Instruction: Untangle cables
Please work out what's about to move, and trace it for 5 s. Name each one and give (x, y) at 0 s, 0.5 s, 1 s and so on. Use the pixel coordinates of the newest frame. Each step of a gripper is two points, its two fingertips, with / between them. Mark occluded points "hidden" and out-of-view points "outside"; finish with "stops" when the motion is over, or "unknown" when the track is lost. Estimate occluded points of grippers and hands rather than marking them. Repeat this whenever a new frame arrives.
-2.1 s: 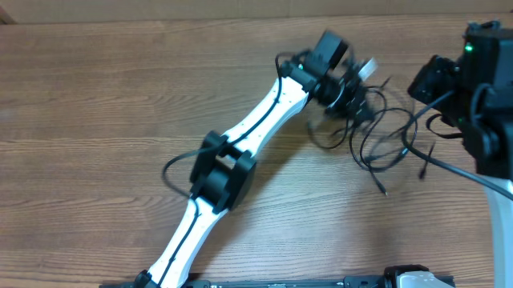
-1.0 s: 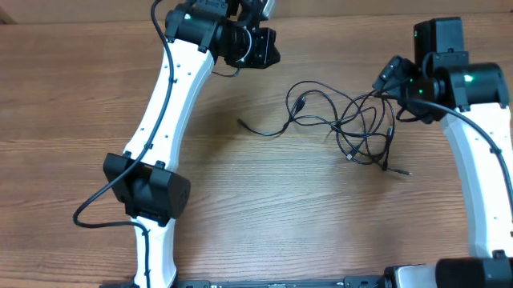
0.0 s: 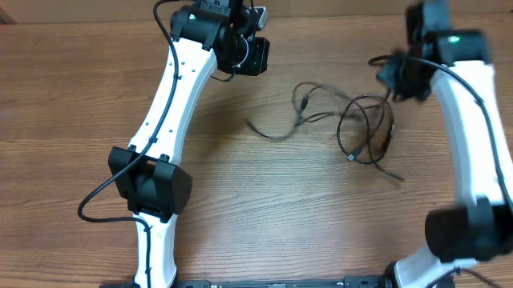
black cable with small plugs: (341, 122) (386, 86) (377, 98) (417, 90) (425, 108) (441, 76) (457, 45) (473, 13) hidden (497, 26) (481, 43)
black cable with silver plugs: (362, 132) (369, 128) (337, 154) (341, 146) (357, 155) (351, 155) (346, 156) (341, 156) stops
thin black cable with black plugs: (341, 120) (365, 132) (343, 156) (375, 142) (374, 146) (363, 154) (353, 162) (343, 170) stops
robot's left gripper: (266, 67)/(266, 67) (305, 60)/(307, 61) (366, 26)/(366, 26) (408, 54)/(408, 54) (448, 106)/(448, 106) (323, 122)/(323, 122) (264, 72)/(264, 72) (263, 42)/(263, 42) (250, 50)/(250, 50) (265, 44)/(265, 44) (274, 53)/(274, 53)
robot's right gripper: (391, 78)/(391, 78) (446, 24)/(446, 24) (433, 30)/(433, 30) (502, 22)/(502, 22) (500, 15)/(500, 15) outside outside outside outside outside outside

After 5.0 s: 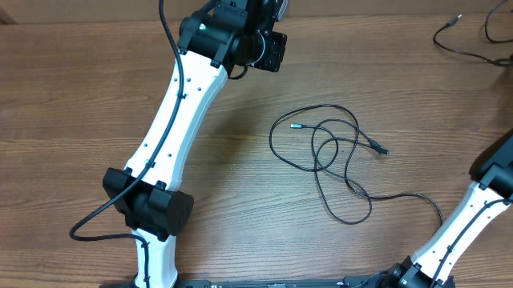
black cable with small plugs: (481, 43) (481, 43) (481, 43) (481, 43) (481, 43) (490, 41) (499, 38) stops
robot's left gripper: (274, 53)/(274, 53) (267, 56)/(267, 56) (265, 59)/(265, 59) (259, 57)/(259, 57) (259, 54)/(259, 54) (261, 48)/(261, 48) (262, 45)/(262, 45) (259, 53)/(259, 53) (246, 45)/(246, 45) (245, 41)/(245, 41) (247, 45)/(247, 45)
robot's right gripper: outside outside outside/(449, 9) (421, 37)/(421, 37) (428, 29)/(428, 29) (452, 40)/(452, 40) (495, 57)/(495, 57) (467, 18)/(467, 18) (392, 43)/(392, 43) (375, 83)/(381, 86) (310, 99)/(332, 109)

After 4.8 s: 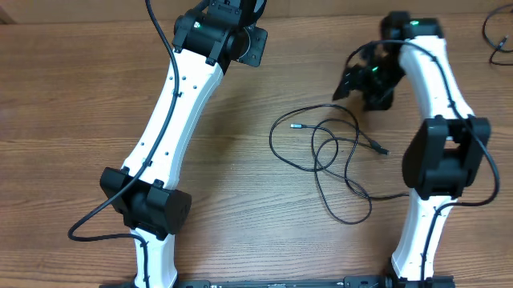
black cable with silver plugs: (341, 156) (341, 156) (341, 156) (341, 156) (338, 152) (333, 113) (301, 56) (320, 41) (355, 37) (369, 43) (377, 52)
thin black cable with black plugs: (343, 170) (343, 170) (343, 170) (343, 170) (343, 170) (335, 140) (313, 74) (318, 69) (330, 79) (332, 88) (330, 95)
robot's left gripper: (245, 44)/(246, 44) (246, 50)/(246, 50) (241, 56)/(241, 56) (240, 52)/(240, 52) (242, 48)/(242, 48) (237, 47)/(237, 47) (232, 46)/(232, 46) (232, 47)/(233, 47) outside (323, 2)/(324, 2) (333, 30)/(344, 35)
robot's right gripper: (335, 100)/(361, 109) (271, 86)/(292, 100) (259, 99)/(273, 122) (271, 100)/(283, 127) (277, 111)/(279, 113) (271, 47)/(271, 47) outside outside outside outside outside

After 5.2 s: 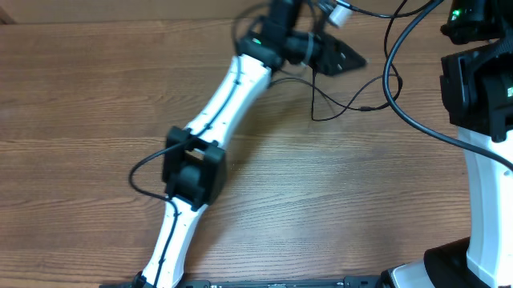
black cable with silver plugs: (382, 51) (386, 53) (387, 53) (386, 51) (432, 49) (477, 67) (484, 103) (506, 106) (486, 132) (478, 134) (476, 144)
thin black cable with black plugs: (333, 95) (337, 97) (337, 97) (331, 97) (295, 88) (274, 73) (284, 56) (266, 52) stops
robot's left gripper: (354, 57)/(364, 62) (367, 77)/(367, 77) (357, 77)/(367, 83) (371, 95)/(371, 95) (258, 74)/(258, 74) (276, 67)/(277, 67) (270, 26)/(271, 26) (268, 19)/(268, 19) (267, 21)/(267, 21) (265, 31)/(265, 31) (265, 30)/(265, 30)

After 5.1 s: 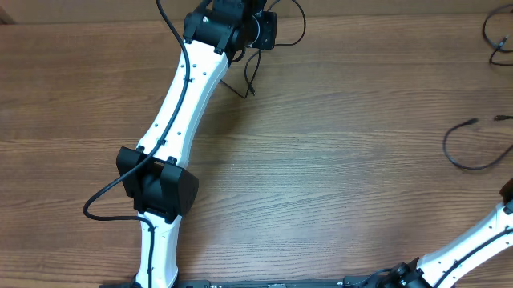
black cable with silver plugs: (476, 147) (467, 145) (467, 144) (467, 143) (469, 145) (472, 149) (476, 152) (475, 156) (472, 158) stops
robot's left gripper: (265, 30)/(265, 30) (265, 30)/(265, 30) (264, 35)/(264, 35) (263, 34)/(263, 34) (264, 29)/(264, 29) (264, 32)/(265, 32) (263, 37)/(263, 37) (263, 37)/(263, 37) (266, 26)/(266, 26) (279, 23)/(279, 23) outside
robot's right gripper: outside outside outside outside (420, 78)/(452, 98) (409, 145)/(409, 145) (451, 126)/(451, 126) (504, 146)/(504, 146) (442, 98)/(442, 98) (335, 37)/(336, 37) (273, 43)/(273, 43)

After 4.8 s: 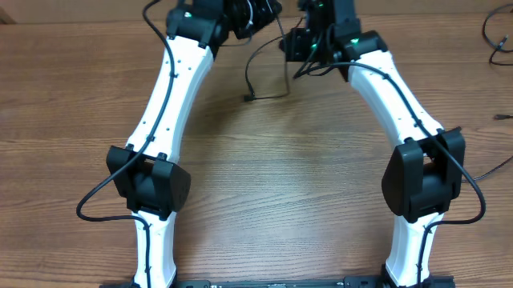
thin black cable with black plugs: (272, 62) (246, 59) (236, 59) (233, 62) (233, 62) (236, 69) (290, 42) hidden hidden (509, 146) (506, 154)
robot's left gripper: (275, 6)/(275, 5) (230, 1)/(230, 1) (234, 5)/(234, 5) (223, 15)/(223, 15) (236, 17)/(236, 17) (228, 29)/(258, 12) (201, 18)/(239, 14) (213, 22)/(252, 22) (218, 22)/(256, 26) stops
robot's right gripper: (281, 46)/(281, 46) (273, 31)/(273, 31) (248, 44)/(249, 44) (248, 49)/(250, 49) (232, 47)/(253, 44) (247, 45)/(247, 45) outside outside outside outside outside

